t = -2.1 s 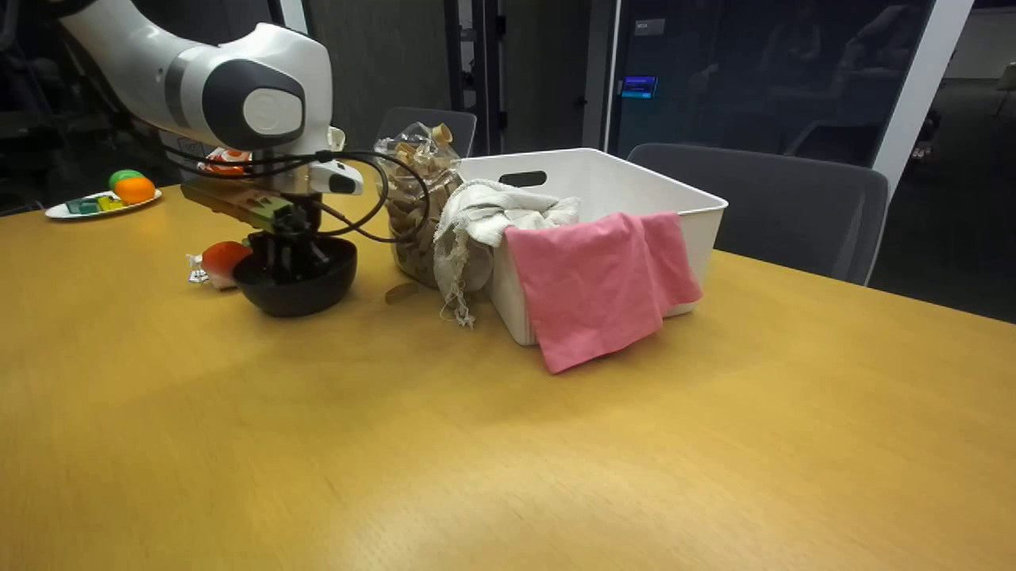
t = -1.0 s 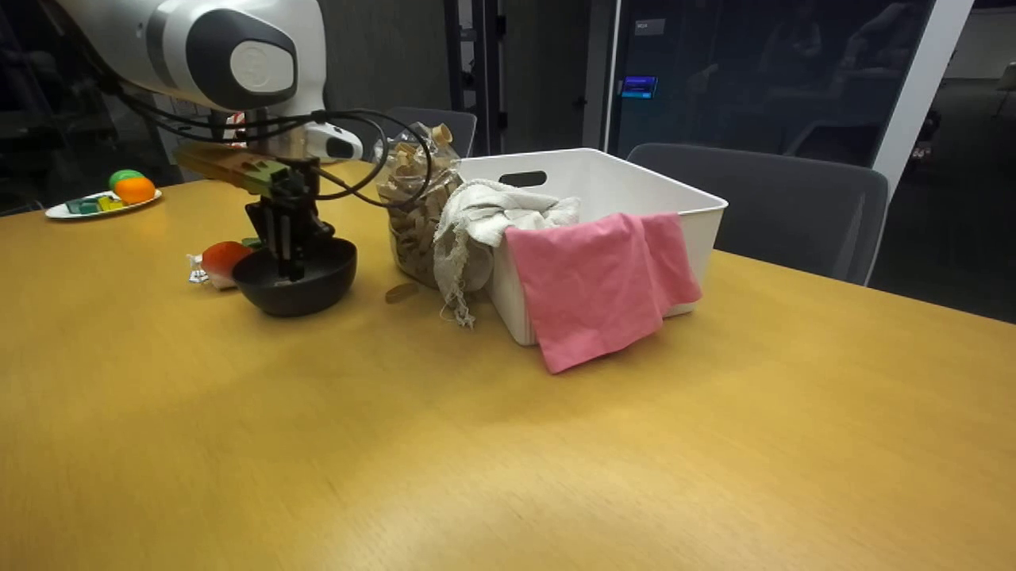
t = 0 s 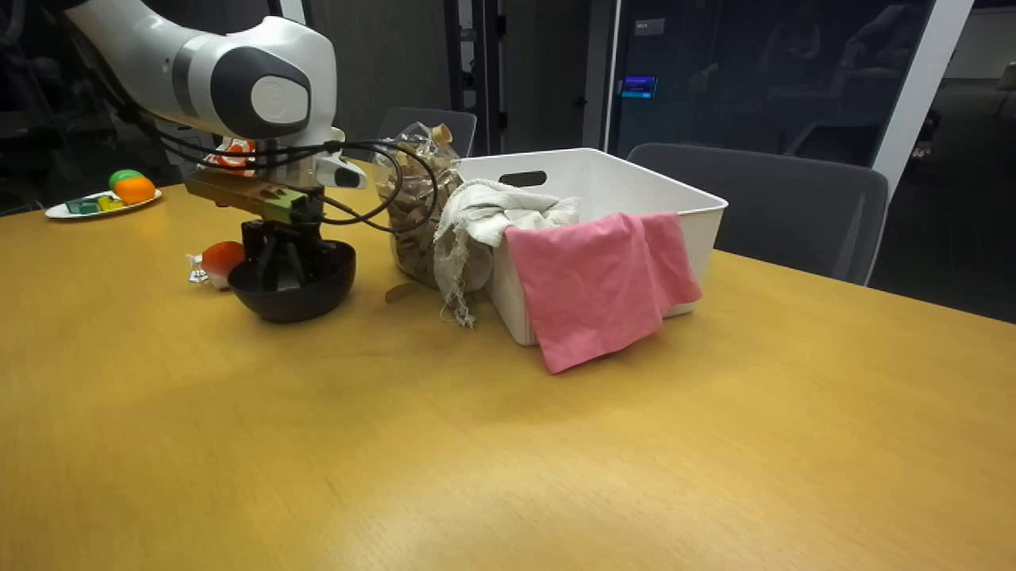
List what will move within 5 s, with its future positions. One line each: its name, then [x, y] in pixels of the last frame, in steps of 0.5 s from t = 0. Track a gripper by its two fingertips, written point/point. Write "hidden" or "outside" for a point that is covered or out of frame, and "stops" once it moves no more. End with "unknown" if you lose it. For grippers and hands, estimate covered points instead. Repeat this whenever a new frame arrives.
gripper: [307, 306]/[269, 294] [293, 304]/[284, 301] [295, 300]/[285, 297] [297, 293]/[278, 288] [320, 302]/[269, 293] [316, 303]/[280, 299] [306, 300]/[298, 299] [308, 300]/[296, 299] [314, 286]/[271, 281] [308, 292]/[249, 284] [315, 300]/[259, 297]

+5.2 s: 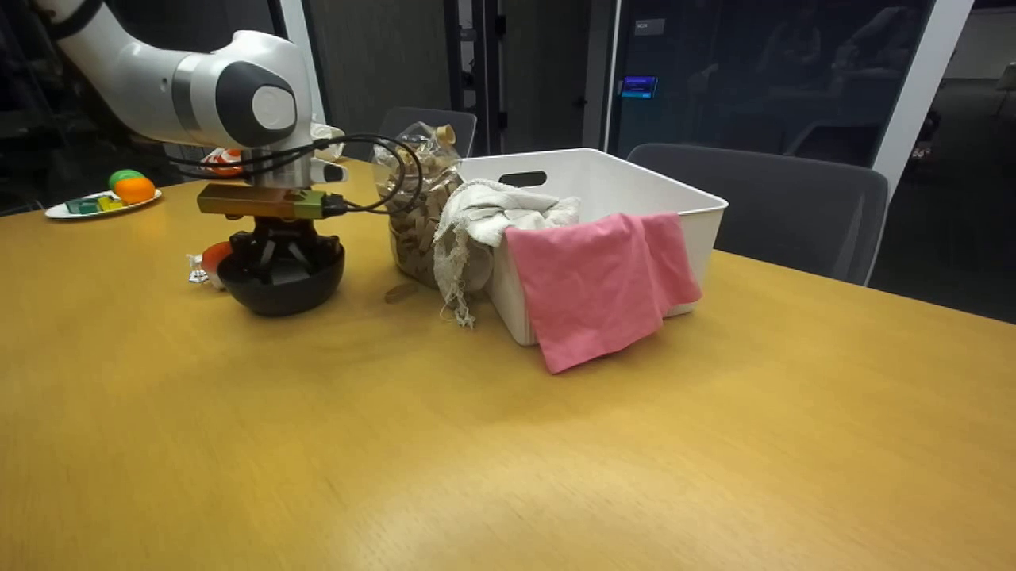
small tan snack piece: hidden hidden hidden [296, 265] [310, 204] [326, 146] [378, 120] [404, 136] [410, 146] stops
gripper: [312, 300]/[269, 299] [299, 299]/[289, 299] [304, 297]/[291, 297] [298, 274]/[286, 274] [291, 211]/[280, 211] [333, 143]/[321, 145] [385, 110]/[375, 115] [405, 120]/[392, 127] [412, 108]/[369, 127] [340, 133]/[275, 137] [251, 183]/[181, 180]

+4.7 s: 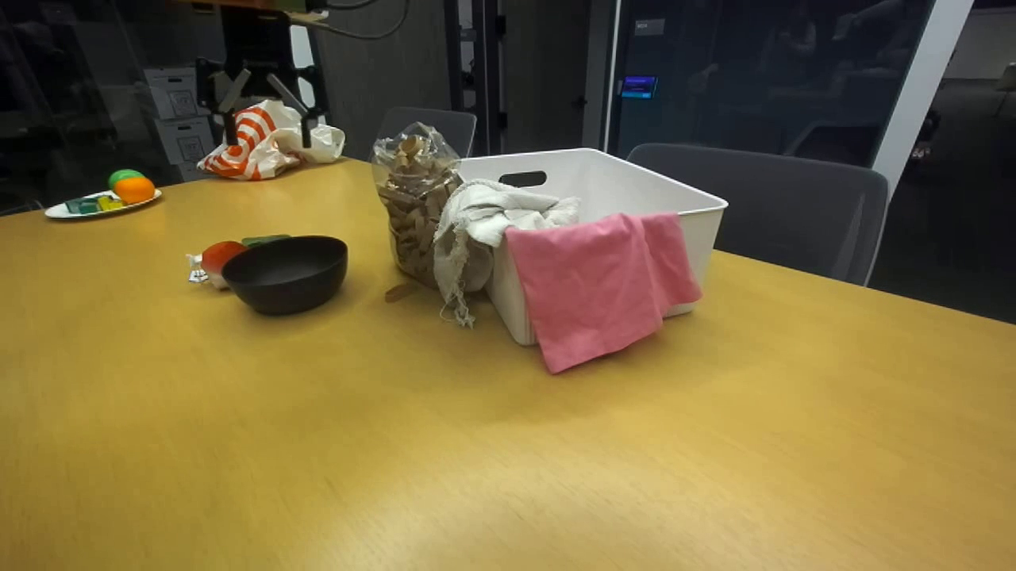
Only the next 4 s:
red plush radish with green leaves: [238, 260] [238, 260] [240, 262] [235, 259] [206, 219] [243, 194] [287, 207] [295, 230] [302, 248]
gripper: [306, 148]/[239, 146] [249, 211]/[182, 212] [276, 281]/[229, 292] [240, 285]/[221, 288] [196, 245]/[193, 245] [241, 216]/[236, 217] [287, 233]/[280, 235] [303, 242]/[265, 250] [298, 211]/[230, 223]

